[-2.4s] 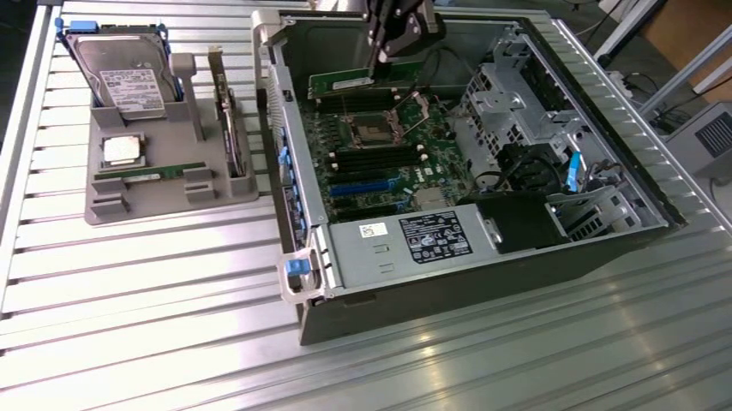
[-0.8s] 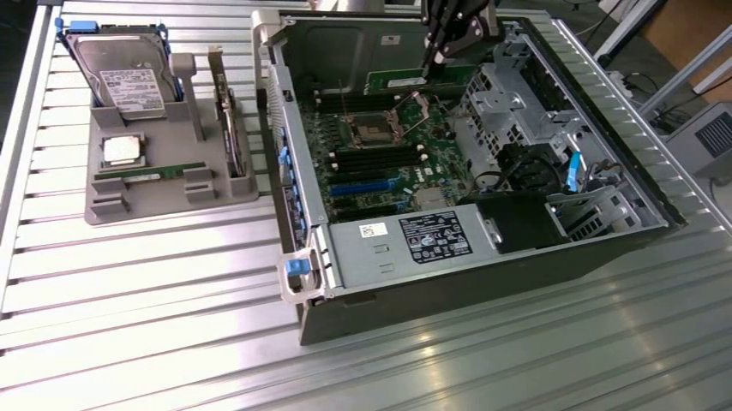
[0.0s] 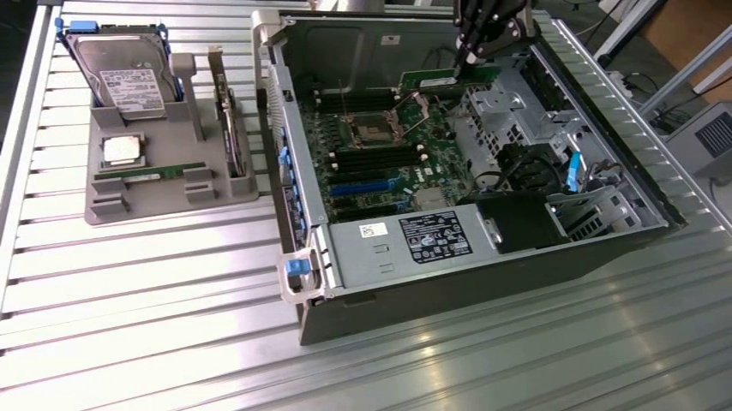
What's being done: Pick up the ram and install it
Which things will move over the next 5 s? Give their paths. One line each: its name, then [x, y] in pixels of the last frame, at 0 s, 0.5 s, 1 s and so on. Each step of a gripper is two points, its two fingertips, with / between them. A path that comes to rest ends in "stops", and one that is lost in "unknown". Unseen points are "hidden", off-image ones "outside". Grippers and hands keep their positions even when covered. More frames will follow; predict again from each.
green RAM stick: [451, 79] [470, 78] [486, 78] [494, 78] [495, 80] [493, 83] [487, 89] [476, 98] [464, 105] [451, 110] [439, 113]
black robot gripper: [462, 78]/[460, 71] [481, 77]/[479, 70] [498, 77]/[496, 70] [505, 77]/[503, 70] [507, 80]/[504, 73] [504, 83]/[502, 76] [499, 89]/[496, 82] [487, 98]/[484, 91] [474, 105]/[471, 98] [461, 110]/[459, 103] [448, 113]/[446, 106]

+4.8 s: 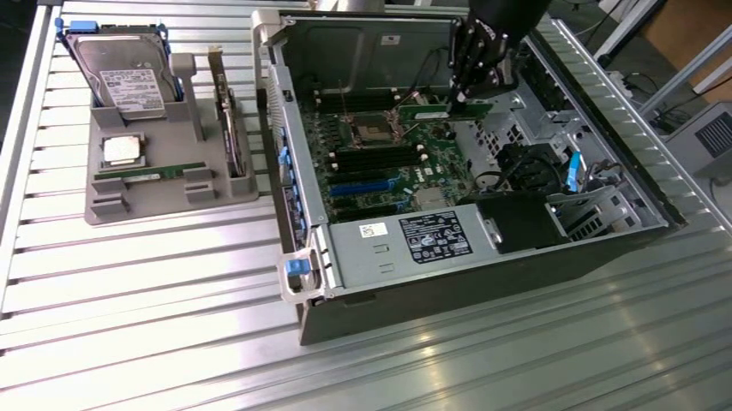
green RAM stick: [445, 112] [431, 115] [413, 121] [410, 123] [407, 125] [405, 128] [403, 132] [401, 136] [399, 138] [395, 141] [391, 144]
black robot gripper: [454, 112]/[452, 105] [440, 115]/[437, 109] [420, 121]/[417, 114] [417, 123]/[415, 116] [415, 125]/[413, 118] [413, 127]/[411, 120] [411, 131]/[408, 125] [408, 135]/[406, 128] [405, 137]/[403, 130] [402, 139]/[400, 132] [399, 142]/[397, 135]

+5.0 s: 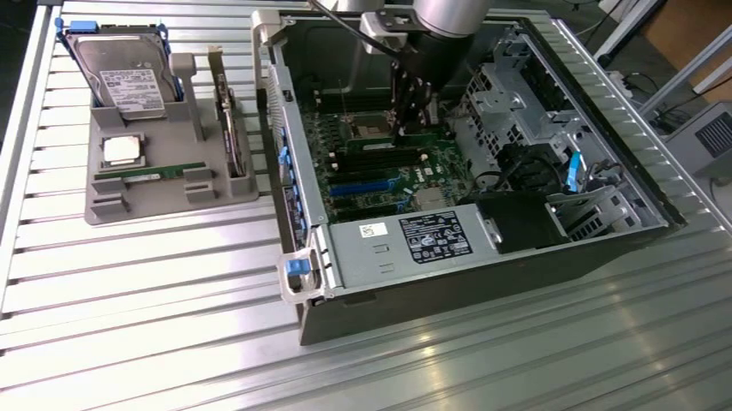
black robot gripper: [399, 142]/[397, 135] [398, 144]/[395, 137] [395, 147]/[393, 140] [393, 150]/[391, 143] stops

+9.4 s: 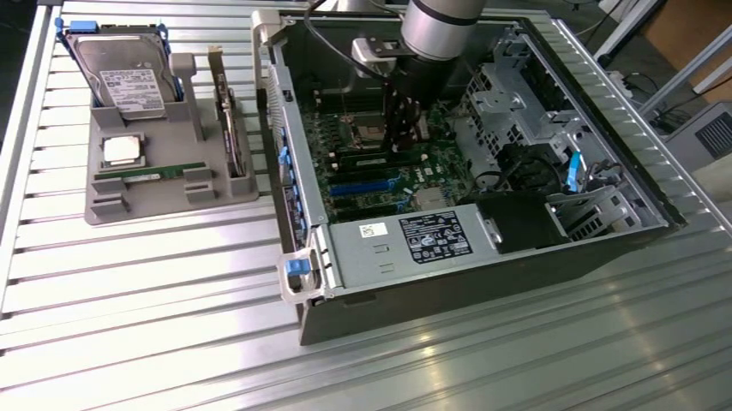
black robot gripper: [392, 159]/[389, 146] [406, 154]/[402, 142] [419, 148]/[416, 137] [432, 143]/[429, 133] [445, 138]/[443, 128] [447, 135]/[445, 127] [441, 134]/[438, 128] [433, 138]/[431, 132] [426, 148]/[424, 142] [423, 151]/[420, 145] [412, 148]/[410, 142]

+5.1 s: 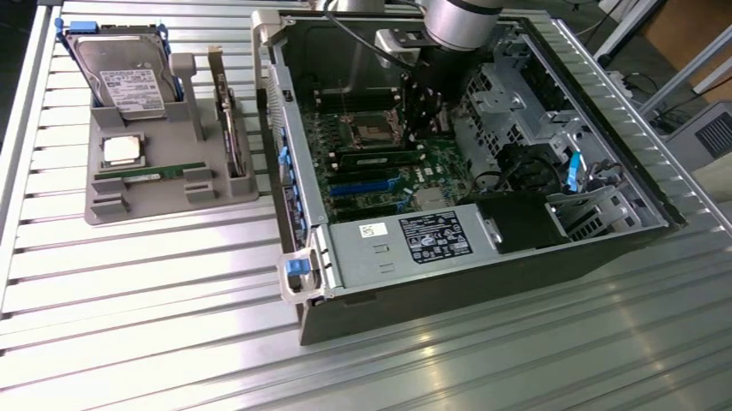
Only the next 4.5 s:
black robot gripper: [409, 147]/[407, 142] [385, 150]/[383, 144] [366, 154]/[365, 148] [351, 159]/[350, 153] [351, 153]/[350, 147] [375, 149]/[374, 143] [405, 146]/[403, 140] [426, 140]/[423, 135] [443, 136]/[440, 130] [462, 130]/[460, 124]

